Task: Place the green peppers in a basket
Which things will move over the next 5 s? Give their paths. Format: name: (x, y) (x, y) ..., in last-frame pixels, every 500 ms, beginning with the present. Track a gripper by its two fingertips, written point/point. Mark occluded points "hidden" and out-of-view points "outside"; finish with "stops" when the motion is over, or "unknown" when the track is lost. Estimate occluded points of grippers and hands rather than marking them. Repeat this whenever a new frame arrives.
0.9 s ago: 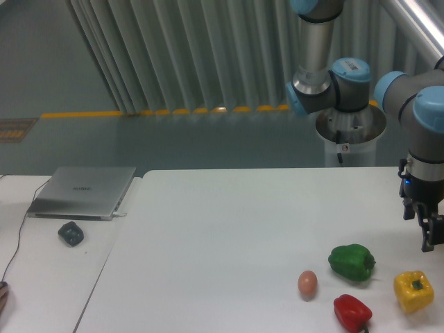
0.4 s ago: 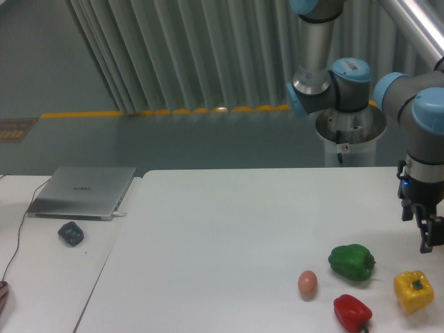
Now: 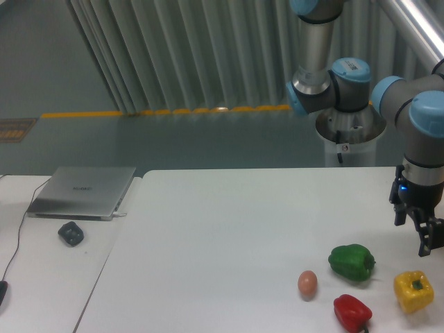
green bell pepper: (352, 262) (352, 262) (352, 262) (352, 262) (352, 262) (352, 262) (352, 262) (355, 261) (368, 255) (395, 248) hidden
gripper: (426, 252)/(402, 224) (417, 261)/(388, 235) (397, 268)/(367, 243) (370, 267)/(362, 236) (361, 266)/(358, 235) (357, 272)/(354, 240) (358, 272)/(355, 240) (361, 267)/(358, 251) (370, 260)/(368, 247) (413, 249)/(409, 235) outside

